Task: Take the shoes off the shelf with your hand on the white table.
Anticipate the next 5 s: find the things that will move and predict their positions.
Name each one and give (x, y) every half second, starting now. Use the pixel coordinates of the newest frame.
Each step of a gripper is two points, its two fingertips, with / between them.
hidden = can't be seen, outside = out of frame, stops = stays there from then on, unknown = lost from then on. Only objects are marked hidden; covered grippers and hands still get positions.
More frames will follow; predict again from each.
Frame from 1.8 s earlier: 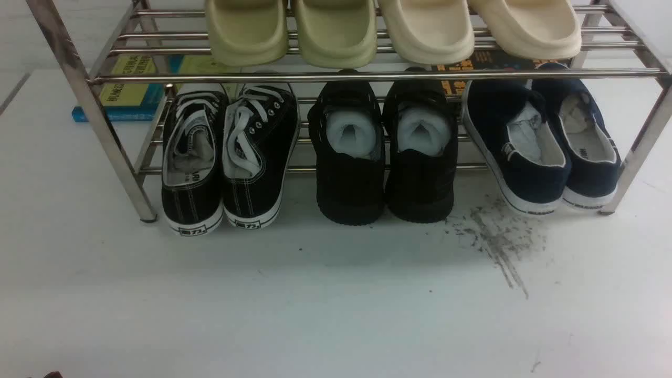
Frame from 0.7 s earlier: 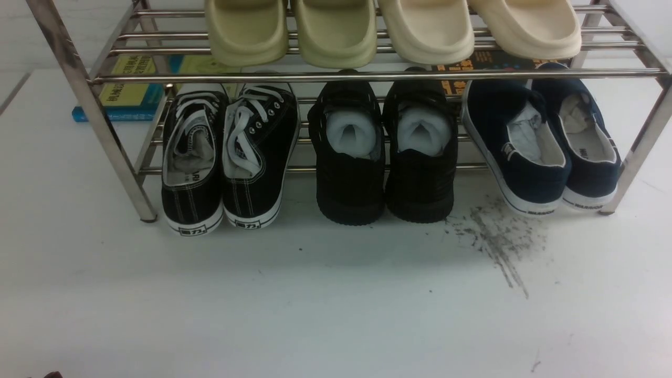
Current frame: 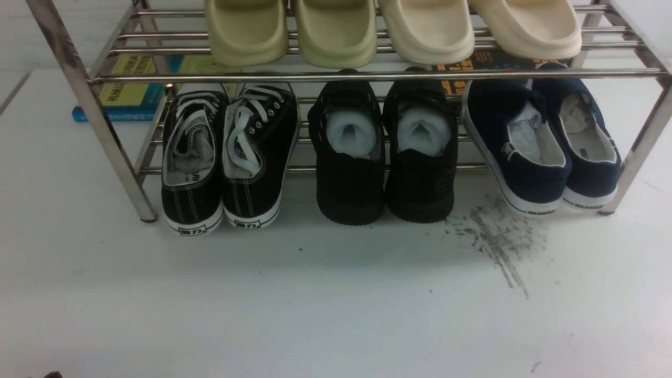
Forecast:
navy slip-on shoe: (514, 143) (514, 143) (514, 143) (514, 143) (514, 143) (514, 143) (514, 143) (514, 143) (531, 138) (561, 158) (568, 243)
robot's right gripper: outside (655, 373)/outside outside outside (554, 182)/(575, 177) (507, 164)/(534, 153) (499, 172)/(523, 160) (506, 172)/(510, 170) (518, 168)/(521, 167) (563, 168)/(567, 166) (604, 277)/(609, 275)

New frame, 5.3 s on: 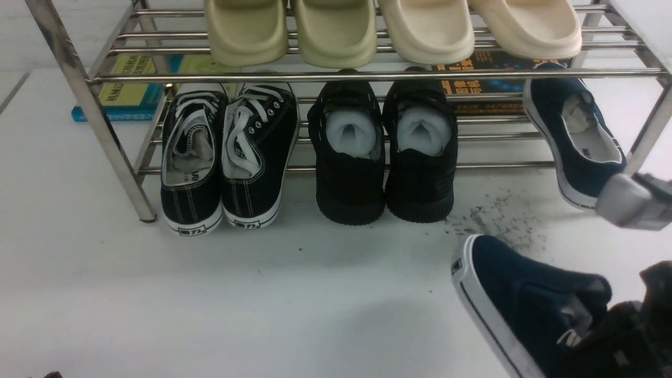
navy slip-on shoe: (551, 336) (461, 355) (434, 328) (431, 317) stops
robot's right gripper: (564, 373)/(567, 372) outside (403, 368)/(408, 367) (395, 375)/(407, 371) (388, 364)/(434, 345) (416, 284)/(463, 251) (524, 190)/(536, 181) outside (648, 212)/(648, 212) (605, 169)/(608, 169) (561, 157)/(602, 144)

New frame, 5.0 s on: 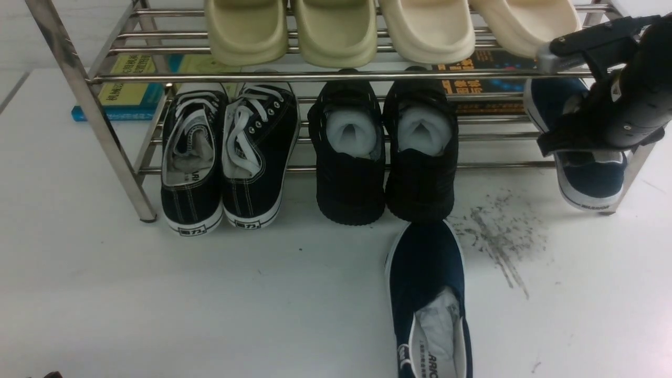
navy slip-on shoe: (575, 136) (576, 137) (586, 138) (622, 150) (639, 225) (585, 340) (552, 330) (527, 301) (520, 302) (514, 302) (507, 302)
robot's right gripper: (561, 157)/(602, 144) (550, 163)/(581, 150) (568, 156)/(571, 155) (622, 152)/(625, 151) (661, 238)/(665, 237) (556, 353)/(559, 353) (511, 325)/(514, 325) (510, 331)/(514, 331) (470, 345)/(475, 344) (466, 351)/(493, 340) (466, 340)/(505, 321)

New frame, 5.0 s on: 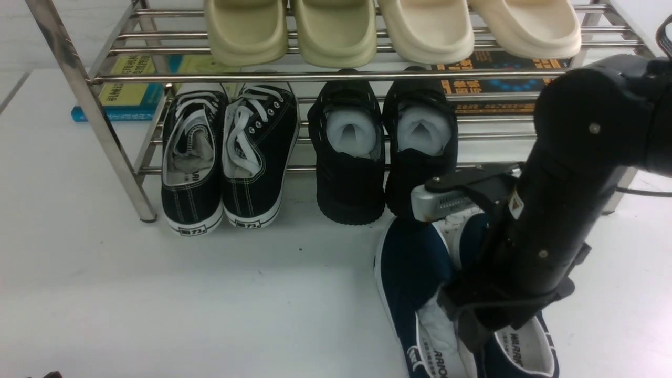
robot's right gripper: (466, 340)/(505, 321) (414, 377)/(451, 351) outside/(430, 370) (403, 367)/(408, 364) outside/(421, 361) (418, 316)/(441, 294) outside (655, 301)/(655, 301) (644, 296)/(645, 295) (644, 296)/(645, 294) (650, 308)/(651, 305)

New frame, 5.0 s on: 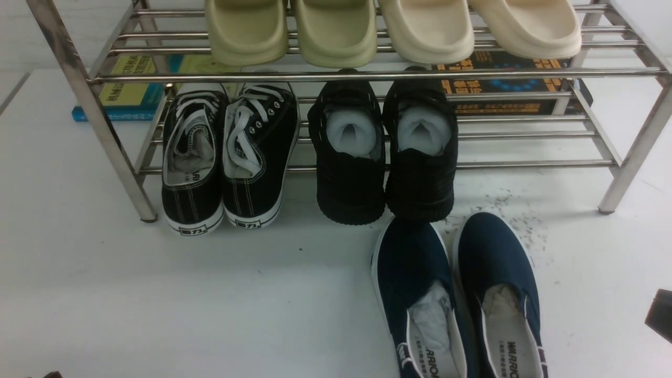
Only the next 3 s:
robot's right gripper: (650, 308)/(651, 305) outside outside outside outside stops

